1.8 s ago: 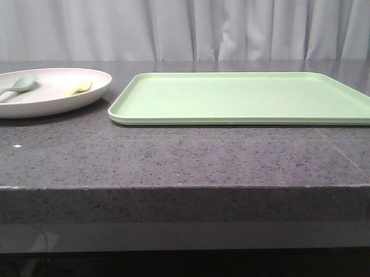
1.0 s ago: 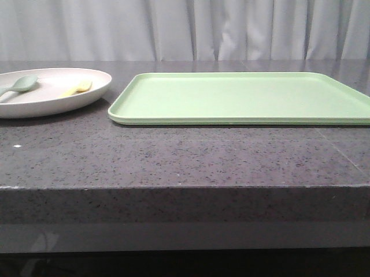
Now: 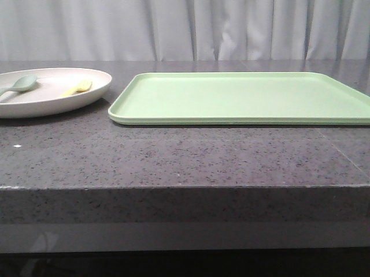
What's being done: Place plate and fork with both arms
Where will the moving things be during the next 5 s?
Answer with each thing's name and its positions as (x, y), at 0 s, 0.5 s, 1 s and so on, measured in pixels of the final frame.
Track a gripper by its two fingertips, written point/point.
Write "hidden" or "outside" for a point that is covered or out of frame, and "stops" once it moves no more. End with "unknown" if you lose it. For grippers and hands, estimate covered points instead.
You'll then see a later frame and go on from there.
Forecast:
pale pink plate: (45, 93) (45, 93) (45, 93) (45, 93) (45, 93) (45, 93) (45, 93) (45, 93) (48, 74) (77, 58) (154, 64)
yellow fork: (74, 90) (74, 90) (74, 90) (74, 90) (74, 90) (74, 90) (74, 90) (74, 90) (80, 70) (111, 55) (183, 65)
grey-green spoon: (15, 87) (15, 87) (15, 87) (15, 87) (15, 87) (15, 87) (15, 87) (15, 86) (18, 69) (47, 56) (122, 61)
robot's left gripper: outside outside outside outside outside outside outside outside outside (4, 39)/(5, 38) (100, 26)/(101, 25)

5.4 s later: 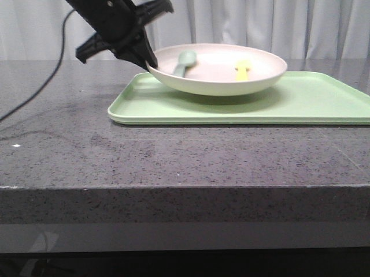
pale pink plate: (217, 69) (223, 75) (229, 81) (236, 87) stops
yellow fork: (242, 73) (248, 78) (255, 83) (261, 89) stops
grey-green spoon: (183, 65) (189, 71) (195, 77) (201, 84) stops
robot's left gripper: (157, 65)/(158, 64) (175, 83)/(177, 82) (162, 82)/(177, 75) outside outside outside stops
robot's right gripper: outside outside outside outside outside outside outside outside outside (270, 38)/(294, 40) (250, 63)/(272, 66)

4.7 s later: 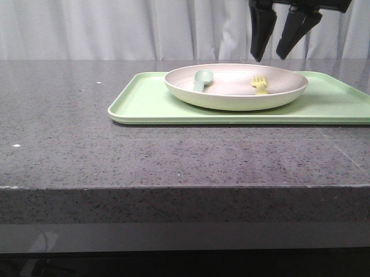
yellow fork: (261, 89) (261, 89) (261, 89) (272, 74) (284, 59) (318, 73) (336, 94) stops
robot's right gripper: (259, 50)/(282, 53) (248, 76)/(270, 78) (249, 86)/(269, 89) (253, 87)/(264, 88) (270, 61)/(280, 62) (331, 63)/(343, 64) (331, 89)/(342, 91) (326, 91)/(344, 94) (341, 8)/(361, 12) outside outside

